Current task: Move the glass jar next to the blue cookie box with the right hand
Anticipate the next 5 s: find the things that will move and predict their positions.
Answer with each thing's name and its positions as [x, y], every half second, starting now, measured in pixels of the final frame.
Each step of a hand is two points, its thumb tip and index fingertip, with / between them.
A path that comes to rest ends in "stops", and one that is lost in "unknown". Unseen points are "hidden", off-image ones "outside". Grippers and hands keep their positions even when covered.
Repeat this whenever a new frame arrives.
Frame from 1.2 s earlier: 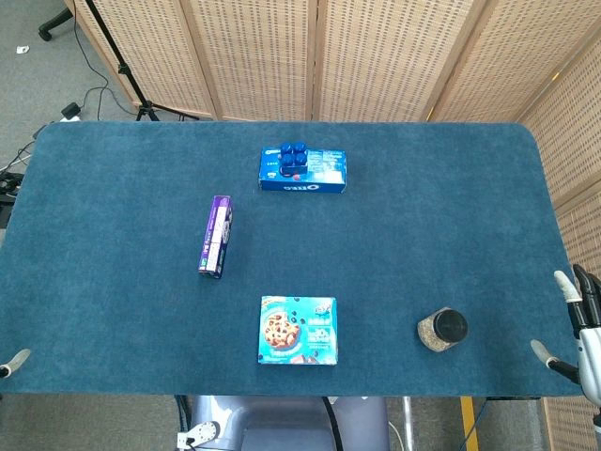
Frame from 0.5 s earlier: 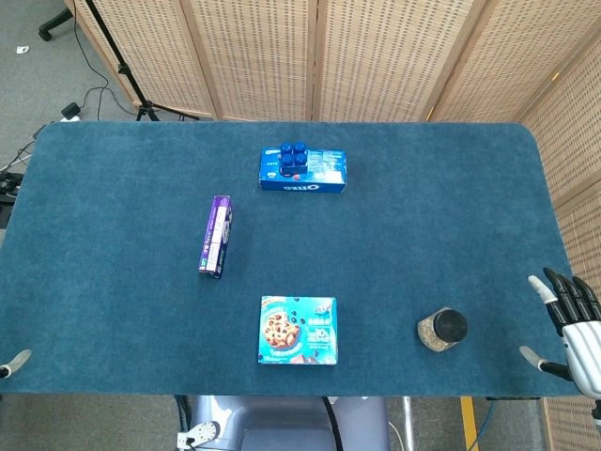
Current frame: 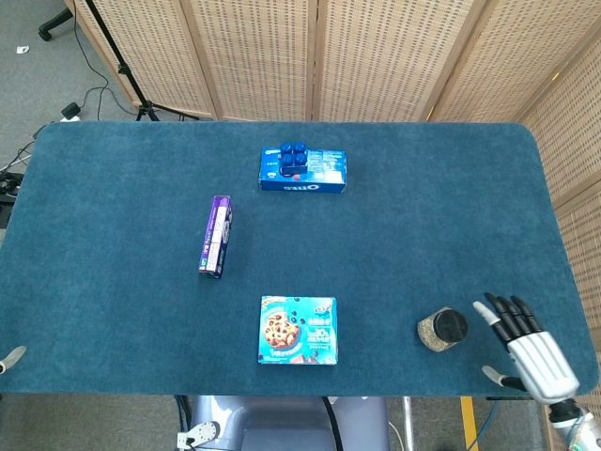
glass jar with black lid: [442, 330] [442, 330] [442, 329] [442, 316] [446, 295] [461, 273] [467, 264] [467, 264] [467, 264] [467, 264] [455, 263]
right robot hand: [484, 367]/[474, 303] [454, 357]/[438, 301] [443, 349]/[425, 295] [436, 334]/[419, 279] [432, 311]/[417, 256] [450, 290]/[435, 237] [455, 286]/[442, 228] [481, 263]/[466, 216] [520, 258]/[501, 222] [524, 267]/[505, 237] [498, 272]/[477, 244]

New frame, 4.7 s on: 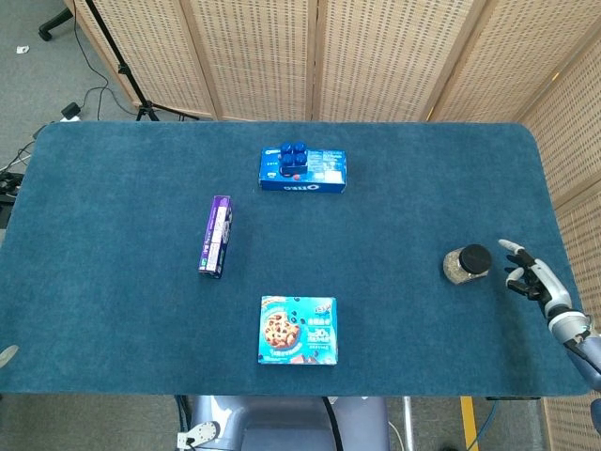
glass jar with black lid: [467, 264] [448, 263] [412, 265] [381, 268] [352, 271] [327, 270] [318, 266] [316, 264] [304, 269] [297, 272] [297, 272]
right robot hand: [519, 270]/[501, 241] [485, 273]/[461, 246] [449, 273]/[425, 248] [417, 275]/[392, 250] [386, 277]/[362, 252] [355, 273]/[333, 248] [343, 267]/[322, 243] [342, 263]/[321, 240] [334, 266]/[312, 244] [335, 261]/[313, 238] [362, 253]/[351, 214]

